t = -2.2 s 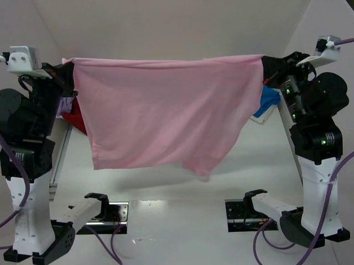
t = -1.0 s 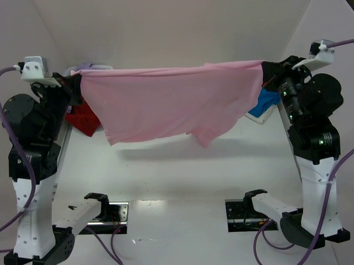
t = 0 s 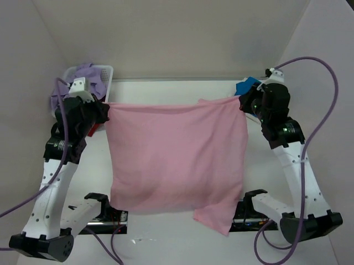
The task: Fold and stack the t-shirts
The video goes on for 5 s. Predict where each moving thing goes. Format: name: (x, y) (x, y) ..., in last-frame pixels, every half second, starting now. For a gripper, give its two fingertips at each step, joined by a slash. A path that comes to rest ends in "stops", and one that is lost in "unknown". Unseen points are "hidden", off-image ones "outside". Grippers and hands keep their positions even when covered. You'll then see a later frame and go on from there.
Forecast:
pink t-shirt: (178, 160) (176, 143) (175, 137) (174, 132) (174, 132) (174, 137) (175, 142) stops
robot's left gripper: (108, 105)/(108, 105) (121, 105)/(121, 105) (122, 91)/(122, 91) (121, 91)/(121, 91) (121, 93)/(121, 93) (122, 104)/(122, 104) (123, 117)/(123, 117) (121, 125)/(121, 125) (116, 119)/(130, 117) (130, 109)/(143, 108) (134, 114)/(146, 113)
robot's right gripper: (241, 97)/(241, 97) (226, 96)/(226, 96) (220, 91)/(220, 91) (221, 89)/(221, 89) (220, 92)/(220, 92) (218, 108)/(218, 108) (218, 116)/(218, 116) (218, 131)/(218, 131) (213, 120)/(222, 123) (210, 117)/(218, 120) (209, 121)/(209, 121)

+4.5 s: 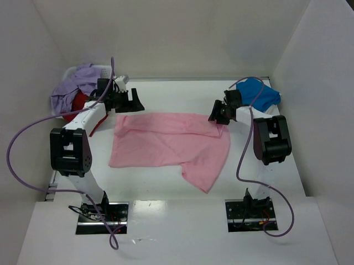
pink t-shirt: (175, 144) (175, 144) (175, 144) (175, 144) (175, 144) (175, 144) (175, 144) (175, 144) (175, 144) (175, 141) (174, 132)
robot's left gripper: (131, 110)/(144, 109) (134, 114)/(146, 113) (133, 114)/(146, 112) (133, 114)/(146, 114) (134, 116)/(147, 115) (134, 117)/(147, 116) (135, 118)/(148, 117) (132, 119)/(146, 118) (124, 122)/(138, 120) (121, 120)/(135, 118) (122, 113)/(131, 112)
robot's right gripper: (209, 120)/(216, 122) (209, 121)/(209, 121) (206, 126)/(206, 126) (198, 141)/(209, 143) (201, 122)/(204, 123) (198, 127)/(198, 127) (187, 142)/(187, 142) (196, 127)/(196, 127) (210, 129)/(210, 129) (216, 123)/(216, 123) (214, 111)/(214, 111)

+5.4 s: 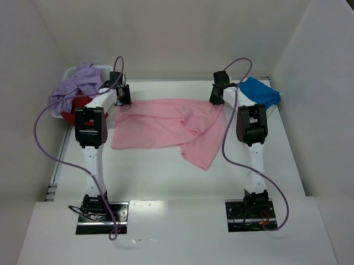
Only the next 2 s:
robot's left gripper: (122, 105)/(129, 104) (118, 102)/(133, 100) (123, 90)/(139, 90) (122, 116)/(137, 114) (120, 118)/(135, 116)
robot's right gripper: (214, 104)/(214, 104) (213, 98)/(214, 98) (213, 92)/(220, 95) (210, 118)/(216, 121) (209, 121)/(212, 123)

